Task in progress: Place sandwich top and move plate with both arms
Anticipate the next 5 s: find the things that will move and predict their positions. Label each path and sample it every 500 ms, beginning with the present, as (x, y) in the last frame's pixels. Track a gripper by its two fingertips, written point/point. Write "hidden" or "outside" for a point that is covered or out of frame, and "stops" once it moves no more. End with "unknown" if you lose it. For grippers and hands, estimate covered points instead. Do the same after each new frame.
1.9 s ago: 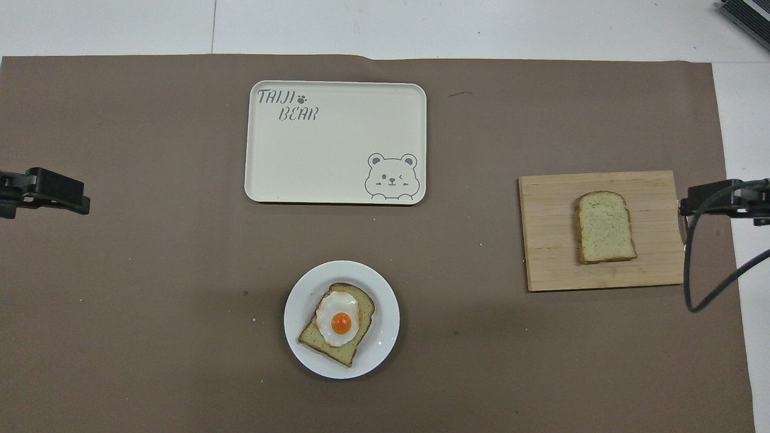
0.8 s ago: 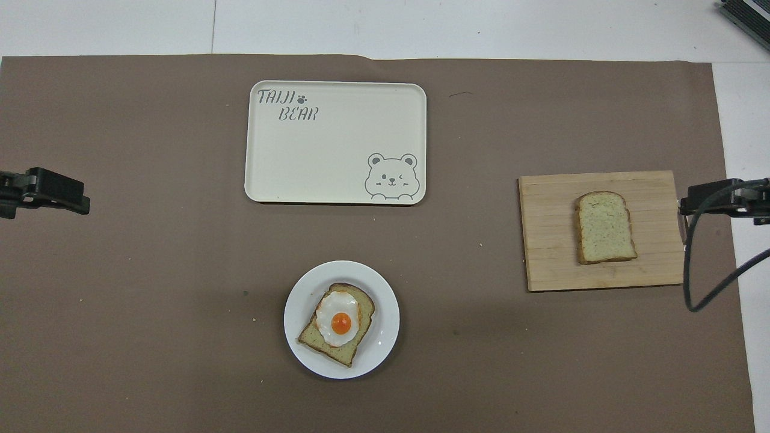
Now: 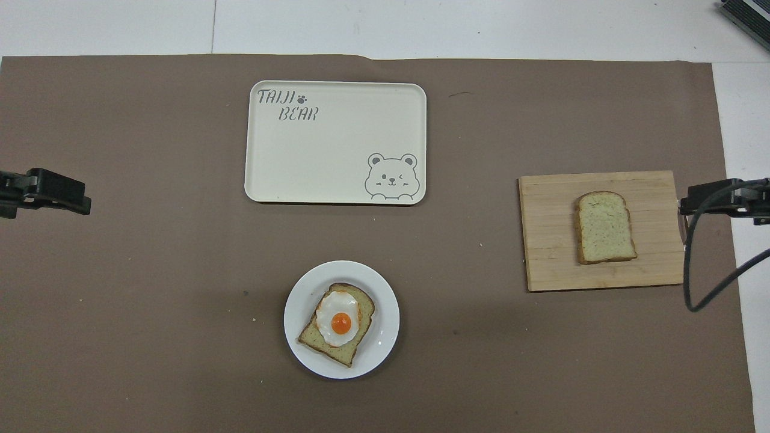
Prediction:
robot's left gripper: (83, 206)/(14, 210) (86, 206)/(18, 210) (96, 208)/(32, 208) (102, 208)/(40, 207) (102, 209)/(40, 207) (100, 210)/(37, 208) (89, 210)/(24, 209) stops
robot's right gripper: (759, 216)/(690, 207) (759, 216)/(690, 207) (759, 216)/(690, 207) (758, 216)/(690, 208) (756, 213)/(691, 209) (739, 201)/(680, 202) (698, 194)/(651, 198) (664, 204)/(624, 211) (651, 216)/(616, 223) (635, 223)/(616, 226) (627, 223)/(624, 223)

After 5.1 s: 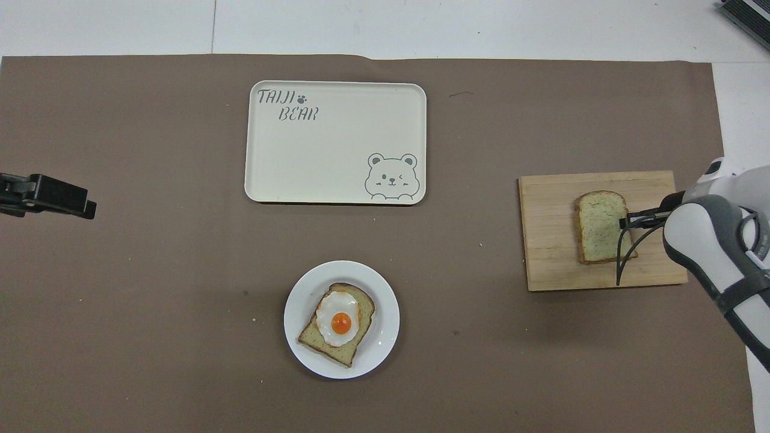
plain bread slice: (605, 227) (605, 223) (603, 224) (515, 223) (496, 224) (410, 258) (367, 283) (343, 303) (337, 314) stops
robot's right gripper: (627, 223)/(624, 223) (634, 216)/(632, 216) (610, 213)/(608, 213) (544, 214)/(543, 214) (489, 224)/(488, 223) (441, 247)/(440, 247) (390, 273)/(389, 273) (369, 297)/(367, 297) (364, 307)/(363, 307) (368, 310)/(366, 309) (373, 298)/(356, 298)

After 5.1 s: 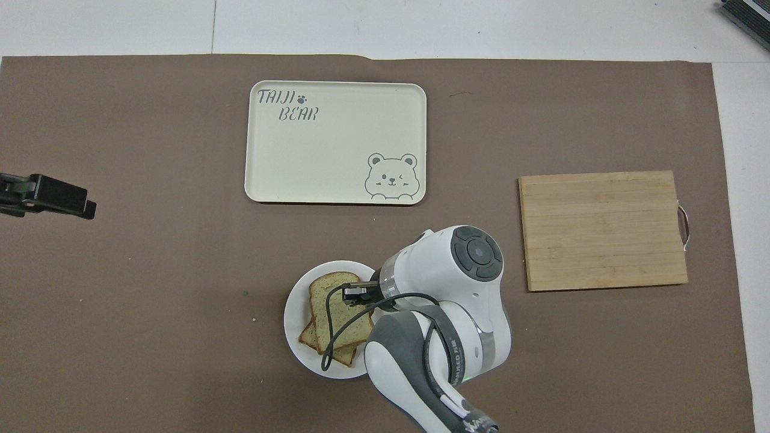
robot's left gripper: (88, 210)/(23, 209) (88, 210)/(23, 209) (88, 210)/(23, 209) (87, 203)/(20, 211) (137, 197)/(77, 204) (190, 216)/(136, 216) (216, 229)/(166, 226) (247, 238)/(201, 233) (268, 258)/(231, 252) (287, 280)/(256, 275) (296, 301)/(271, 295)
robot's right gripper: (376, 295)/(354, 296) (429, 256)/(386, 258) (497, 220)/(450, 223) (556, 206)/(503, 205) (630, 199)/(569, 192) (722, 204)/(654, 189) outside/(725, 209) outside/(718, 217) outside/(709, 223) stops

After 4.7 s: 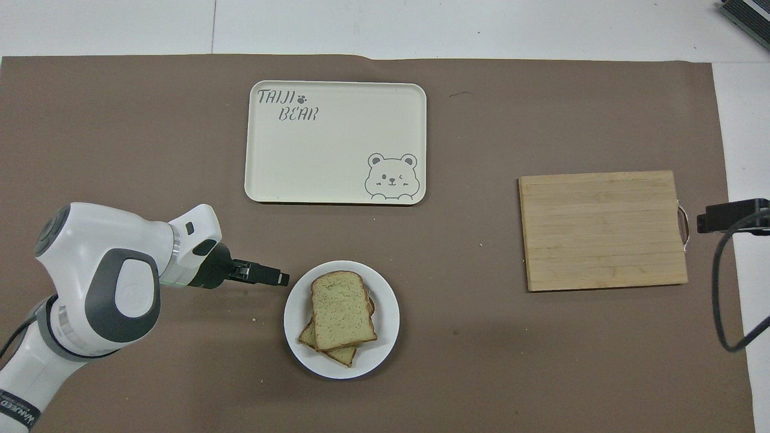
plain bread slice: (343, 312) (343, 312) (343, 312) (343, 312) (343, 312) (344, 312) (347, 312) (348, 312) (347, 306) (338, 260) (329, 212)
round white plate: (342, 319) (342, 319) (342, 319) (342, 319) (342, 319) (343, 319) (345, 320) (345, 320) (344, 314) (337, 271) (329, 224)
bread slice with egg: (338, 324) (338, 324) (338, 324) (338, 324) (338, 324) (340, 325) (342, 326) (342, 326) (341, 320) (333, 276) (326, 229)
robot's left gripper: (292, 292)/(265, 286) (298, 305)/(275, 300) (300, 310)/(279, 305) (300, 310)/(285, 306) (300, 312)/(291, 309) (298, 312)/(293, 310) (295, 312)/(295, 311) (296, 312)/(295, 312) (293, 307)/(293, 307) (285, 276)/(285, 276) (272, 222)/(271, 222)

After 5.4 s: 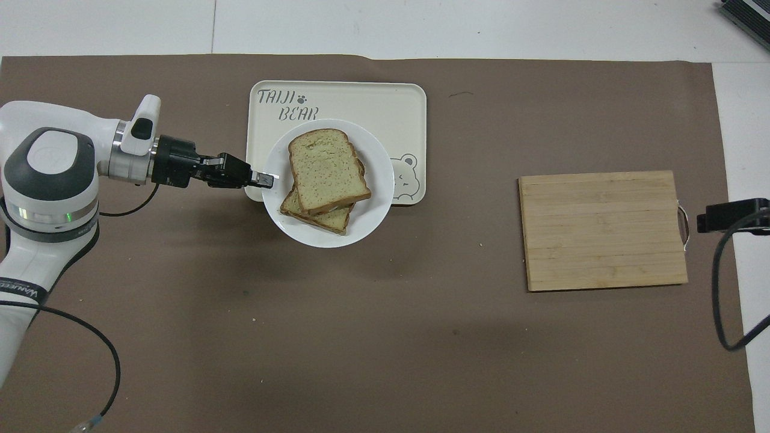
plain bread slice: (327, 171) (331, 161) (330, 147) (330, 141) stops
round white plate: (328, 183) (331, 173) (330, 160) (330, 153) (331, 149) stops
bread slice with egg: (325, 189) (327, 178) (326, 164) (327, 156) (329, 153) stops
robot's left gripper: (271, 182)/(270, 183) (277, 163)/(276, 163) (274, 152)/(274, 153) (287, 152)/(286, 153) (286, 148)/(285, 149) (284, 145)/(284, 146) (280, 133)/(273, 143) (247, 119)/(222, 129) (171, 95)/(128, 100) (95, 102)/(35, 111) (64, 165)/outside

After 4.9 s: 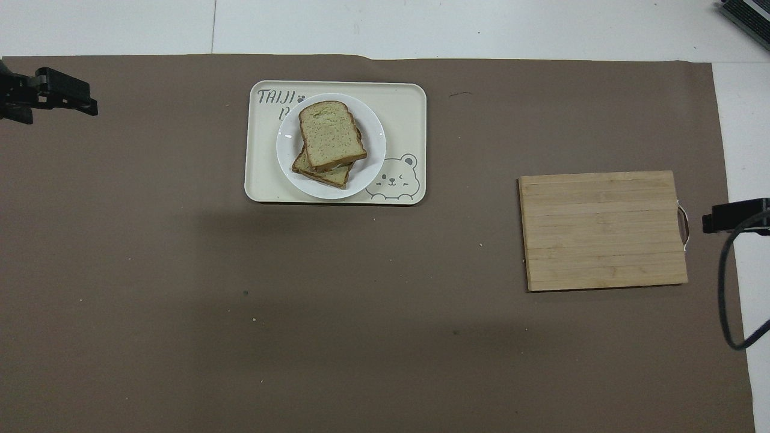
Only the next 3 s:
robot's left gripper: (71, 147)/(7, 155) (52, 176)/outside (42, 185)/outside (40, 189)/outside stops

